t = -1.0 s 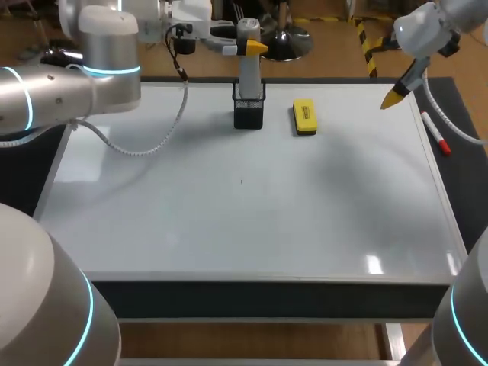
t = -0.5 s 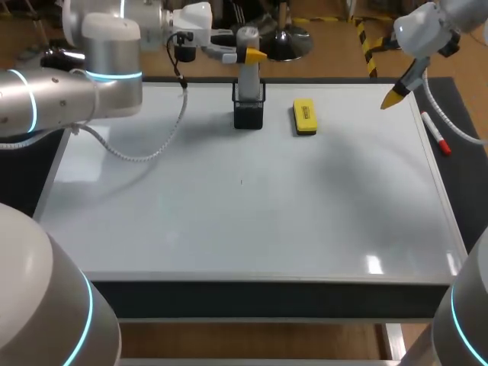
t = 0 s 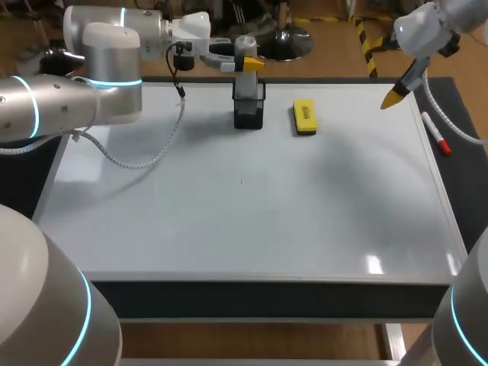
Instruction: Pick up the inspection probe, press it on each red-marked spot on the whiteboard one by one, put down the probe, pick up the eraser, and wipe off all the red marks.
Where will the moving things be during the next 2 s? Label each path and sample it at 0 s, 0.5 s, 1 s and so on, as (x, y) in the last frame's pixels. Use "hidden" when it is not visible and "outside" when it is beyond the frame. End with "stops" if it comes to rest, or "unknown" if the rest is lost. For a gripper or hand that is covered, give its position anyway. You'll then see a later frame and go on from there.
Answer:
gray cylindrical probe: (246, 75) (248, 81) (249, 85) stops
robot's left gripper: (256, 54) (258, 60) (258, 64) (258, 66) (252, 61)

